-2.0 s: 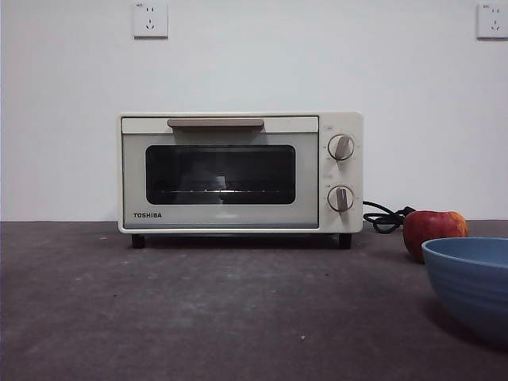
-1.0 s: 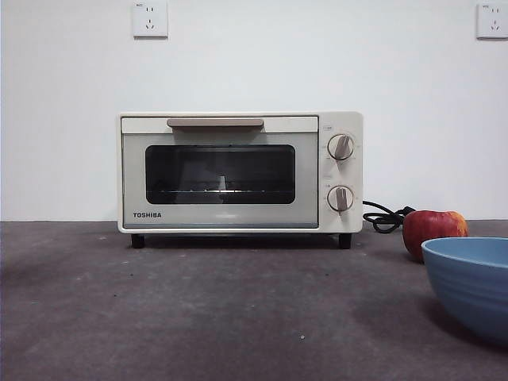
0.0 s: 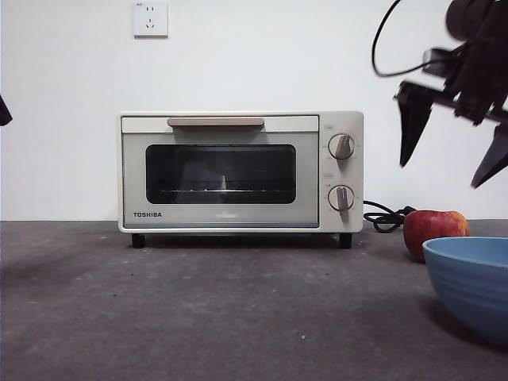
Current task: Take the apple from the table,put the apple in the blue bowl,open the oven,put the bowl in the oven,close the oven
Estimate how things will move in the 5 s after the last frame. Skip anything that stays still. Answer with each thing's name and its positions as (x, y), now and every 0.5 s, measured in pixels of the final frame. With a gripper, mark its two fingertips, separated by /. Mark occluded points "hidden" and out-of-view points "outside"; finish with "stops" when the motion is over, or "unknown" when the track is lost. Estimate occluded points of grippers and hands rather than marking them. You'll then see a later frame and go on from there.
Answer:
red apple: (436, 237) (436, 237) (442, 196) (455, 96) (490, 188) (499, 225) (497, 259) (491, 269) stops
left gripper: (7, 123)/(11, 119) (9, 123)/(13, 119) (7, 124)/(11, 120) (7, 125)/(10, 121) (7, 125)/(11, 121) (8, 125)/(12, 120) (11, 121)/(16, 117) (76, 104)/(80, 99) (181, 93)/(184, 90) (205, 119)/(208, 116) (210, 125)/(213, 122)
right gripper: (402, 166)/(473, 187) (394, 232)/(468, 240) (406, 194)/(473, 201) (414, 95)/(497, 103) (451, 184)/(506, 190) (459, 227)/(506, 230) (445, 224)/(506, 231) (437, 148)/(506, 159) outside outside outside

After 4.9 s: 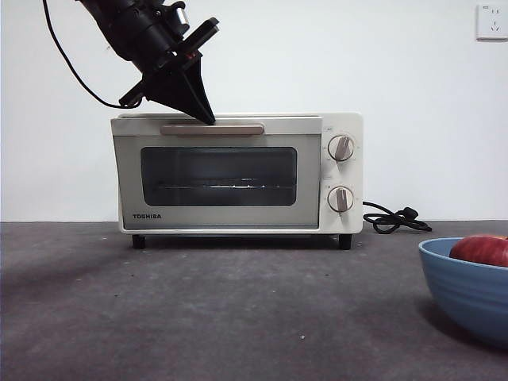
red apple: (491, 269) (491, 269) (491, 269) (491, 269) (491, 269) (491, 269) (492, 269) (486, 260) (425, 205) (286, 130) (250, 152)
blue bowl: (499, 289) (499, 289) (499, 289) (499, 289) (499, 289) (499, 289) (500, 289) (493, 279) (426, 219) (284, 141) (246, 161)
oven door with glass window: (218, 173) (215, 179) (211, 201) (211, 225) (210, 235) stops
left gripper: (210, 124)/(214, 121) (199, 142)/(203, 139) (171, 193)/(176, 189) (158, 217)/(164, 213) (137, 193)/(144, 188) (84, 89)/(93, 83) (41, 23)/(51, 17) (34, 24)/(45, 18) (30, 25)/(42, 20) outside outside
right gripper: outside outside outside outside outside outside outside outside (479, 212)/(487, 216) (327, 145)/(331, 148) (283, 166)/(286, 168)

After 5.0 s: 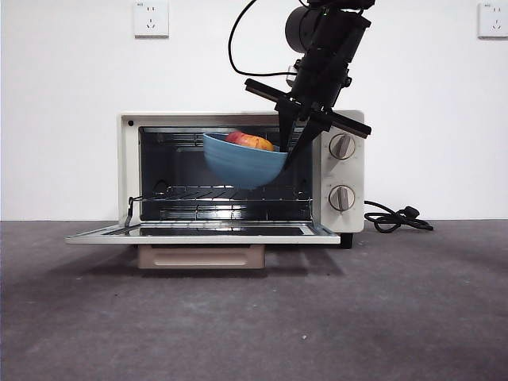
red apple: (248, 153) (268, 157) (273, 162) (263, 166) stops
blue bowl: (245, 162) (264, 167) (270, 171) (263, 175) (260, 175) stops
left gripper: outside outside outside outside outside outside outside (2, 109)/(9, 104) (9, 213)/(18, 207) (48, 260)/(54, 255) (74, 263)/(78, 258)
right gripper: (282, 167)/(285, 169) (299, 169)/(303, 172) (303, 173)/(311, 177) (291, 170)/(320, 185) (289, 159)/(321, 170) (293, 132)/(325, 141) (315, 24)/(350, 32) outside outside outside outside

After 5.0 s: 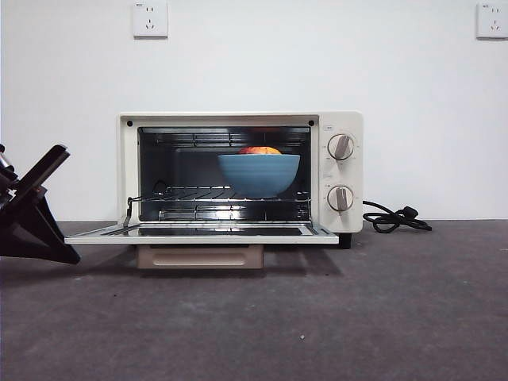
oven door with glass window: (210, 235) (210, 214) (217, 183) (220, 171) stops
left gripper: (75, 263)/(79, 258) (93, 232)/(97, 228) (117, 162)/(119, 159) (130, 107)/(133, 105) outside outside outside outside outside outside outside

